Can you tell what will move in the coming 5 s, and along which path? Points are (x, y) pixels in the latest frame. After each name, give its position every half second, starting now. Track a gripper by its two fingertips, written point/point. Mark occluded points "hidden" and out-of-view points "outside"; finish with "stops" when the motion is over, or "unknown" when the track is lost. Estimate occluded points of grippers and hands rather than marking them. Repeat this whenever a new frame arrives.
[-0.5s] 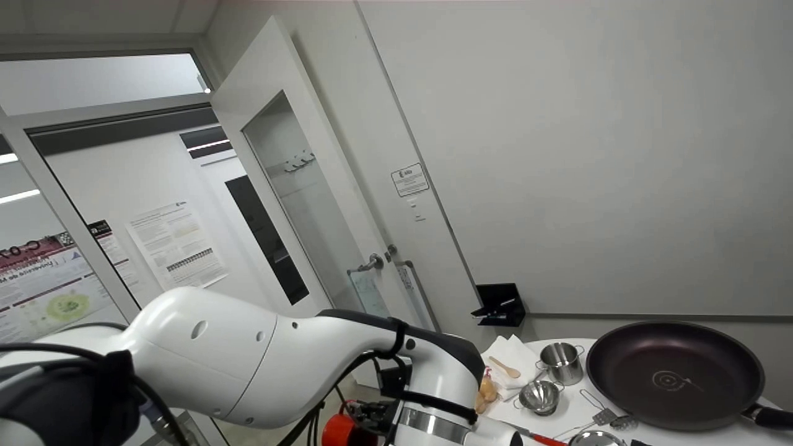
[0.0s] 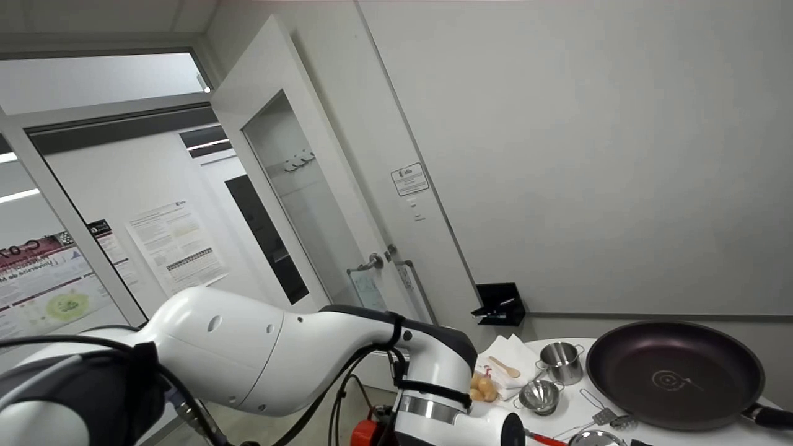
red-orange cup: (369, 437) (369, 439) (368, 441) (369, 443) (372, 444) (374, 445) hidden (413, 445) (427, 445) hidden hidden
gripper: (377, 415)/(382, 415) (365, 413)/(370, 412) (361, 412)/(366, 411) (358, 409)/(362, 408) (364, 410)/(368, 410) (379, 429)/(384, 428) outside (394, 444)/(399, 442) (419, 440)/(425, 438) outside outside

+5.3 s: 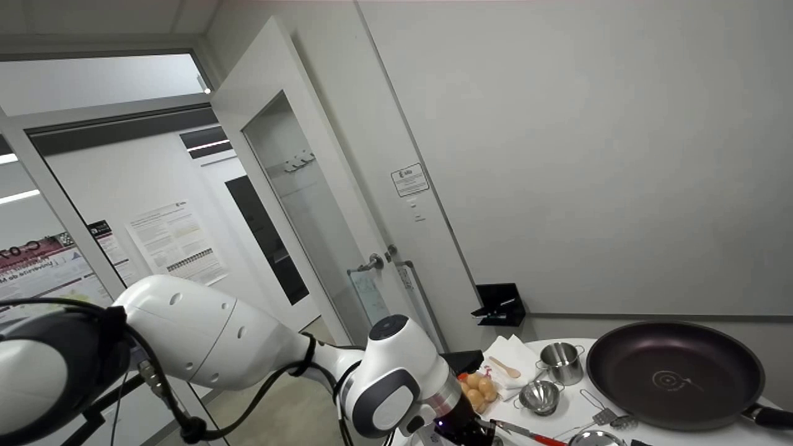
gripper: outside outside outside outside outside outside (479, 439)/(518, 440) (456, 435)/(496, 434) (436, 432)/(476, 427) outside outside

